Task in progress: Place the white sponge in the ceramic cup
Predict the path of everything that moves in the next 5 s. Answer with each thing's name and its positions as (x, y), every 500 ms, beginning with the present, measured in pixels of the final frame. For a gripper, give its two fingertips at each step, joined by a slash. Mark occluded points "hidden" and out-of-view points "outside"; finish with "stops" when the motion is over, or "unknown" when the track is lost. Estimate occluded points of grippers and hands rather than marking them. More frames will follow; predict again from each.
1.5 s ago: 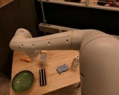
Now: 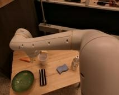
robot's right gripper: (46, 54)/(33, 62) (47, 54)/(33, 62) (56, 58)/(41, 59) (66, 67)/(52, 59) (67, 69)/(54, 59) (63, 68)/(53, 58) (64, 68)/(54, 58) (65, 69)/(56, 60) (65, 70)/(55, 63) (64, 73)/(55, 66) (61, 72)/(56, 68)

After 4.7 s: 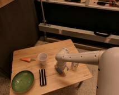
blue-grey sponge: (62, 69) (62, 69) (61, 69) (57, 64) (45, 60) (39, 59) (38, 58) (39, 56) (40, 56) stops
robot's right gripper: (64, 73)/(55, 66) (60, 72)/(56, 69) (56, 69)/(55, 68) (51, 63)/(51, 62) (40, 58)/(40, 57) (33, 58)/(32, 57) (34, 52)/(34, 51) (34, 52)/(33, 52) (35, 53)/(35, 52) (36, 54)/(34, 51) (40, 59)/(33, 49)

